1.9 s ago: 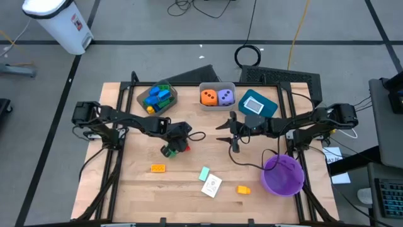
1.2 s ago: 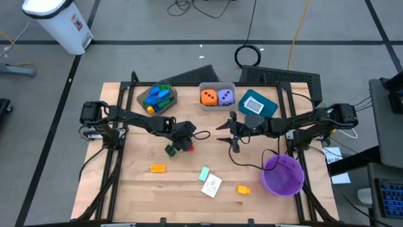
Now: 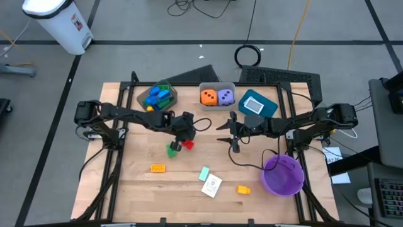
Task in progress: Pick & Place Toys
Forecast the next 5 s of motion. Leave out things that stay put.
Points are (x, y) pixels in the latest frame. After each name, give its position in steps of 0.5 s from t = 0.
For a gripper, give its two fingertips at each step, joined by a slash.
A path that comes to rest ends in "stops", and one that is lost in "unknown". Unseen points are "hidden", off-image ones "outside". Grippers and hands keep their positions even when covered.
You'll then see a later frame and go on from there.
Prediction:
red toy block: (188, 144) (188, 144) (188, 146) (188, 146) (178, 127) (168, 108) (161, 95) (156, 91) (153, 90) stops
robot's left gripper: (192, 132)/(191, 136) (194, 131)/(190, 142) (192, 138)/(188, 149) (190, 138)/(186, 148) (187, 132)/(185, 138) (165, 103)/(167, 109) (156, 94)/(158, 99) (149, 90)/(153, 95) (149, 90)/(154, 96) (156, 94)/(160, 100) (195, 112)/(195, 120)

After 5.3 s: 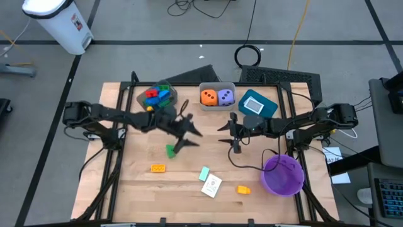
robot's left gripper: (203, 136)/(200, 145) (200, 156)/(196, 165) (201, 154)/(197, 163) (203, 152)/(200, 160) (204, 152)/(200, 159) (204, 148)/(202, 156) (203, 148)/(198, 158) (201, 140)/(199, 150) (203, 128)/(206, 127) (200, 125)/(204, 130) (187, 149)/(188, 157)

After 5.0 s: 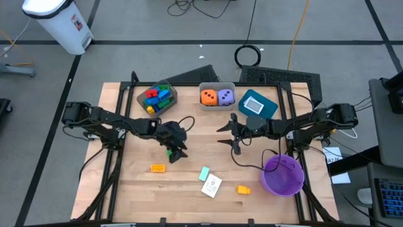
green toy block: (171, 151) hidden hidden hidden hidden hidden (164, 100) (164, 99) (164, 99) (166, 105) (178, 117)
robot's left gripper: (187, 149)/(188, 157) (176, 146)/(170, 154) (174, 148)/(167, 153) (175, 146)/(168, 151) (179, 141)/(175, 146) (168, 104)/(167, 111) (160, 95)/(162, 101) (158, 94)/(161, 100) (155, 94)/(160, 103) (163, 103)/(168, 111) (165, 104)/(170, 113)

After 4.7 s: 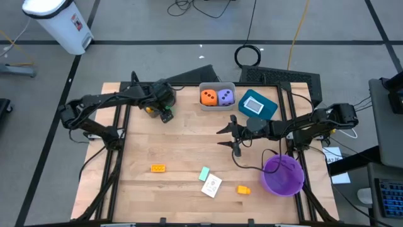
green toy block: (167, 108) (184, 123) (186, 123) (187, 123) (188, 123) (190, 122) (191, 121) hidden hidden hidden hidden
robot's left gripper: (164, 103)/(169, 112) (172, 110)/(176, 119) (180, 117)/(183, 127) (183, 111)/(183, 122) (191, 114)/(189, 124) (193, 117)/(190, 127) (191, 119)/(190, 123) (176, 99)/(177, 105) (153, 96)/(155, 100) (148, 104)/(149, 109) (149, 103)/(148, 108)

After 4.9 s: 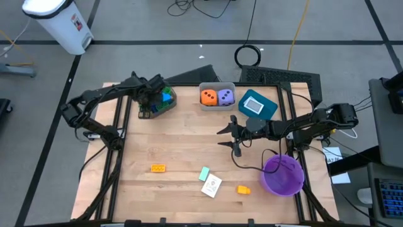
robot's left gripper: (148, 103)/(147, 109) (149, 101)/(149, 109) (149, 96)/(149, 105) (170, 124)/(172, 131) (184, 146)/(185, 156) (165, 159)/(167, 169) (161, 164)/(162, 174) (162, 162)/(162, 172) (161, 163)/(161, 173) (162, 164)/(162, 169) (163, 128)/(165, 133)
robot's right gripper: (217, 143)/(217, 134) (217, 143)/(216, 134) (217, 142)/(216, 133) (216, 142)/(216, 133) (216, 146)/(215, 137) (217, 149)/(216, 140) (218, 158)/(217, 150) (218, 166)/(216, 158) (218, 168)/(217, 160) (215, 164)/(214, 155) (212, 154)/(211, 145)

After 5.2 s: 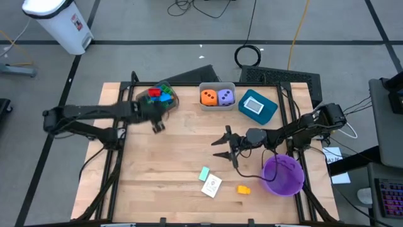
robot's left gripper: (159, 109)/(162, 114) (144, 91)/(148, 95) (142, 92)/(148, 97) (160, 89)/(165, 94) (192, 121)/(192, 128) (199, 138)/(199, 145) stops
robot's right gripper: (212, 154)/(211, 145) (213, 155)/(211, 146) (213, 155)/(211, 146) (213, 155)/(211, 146) (215, 162)/(213, 153) (231, 187)/(229, 177) (242, 200)/(242, 191) (242, 192)/(242, 183) (235, 169)/(235, 160) (237, 167)/(236, 158) (238, 165)/(237, 156)

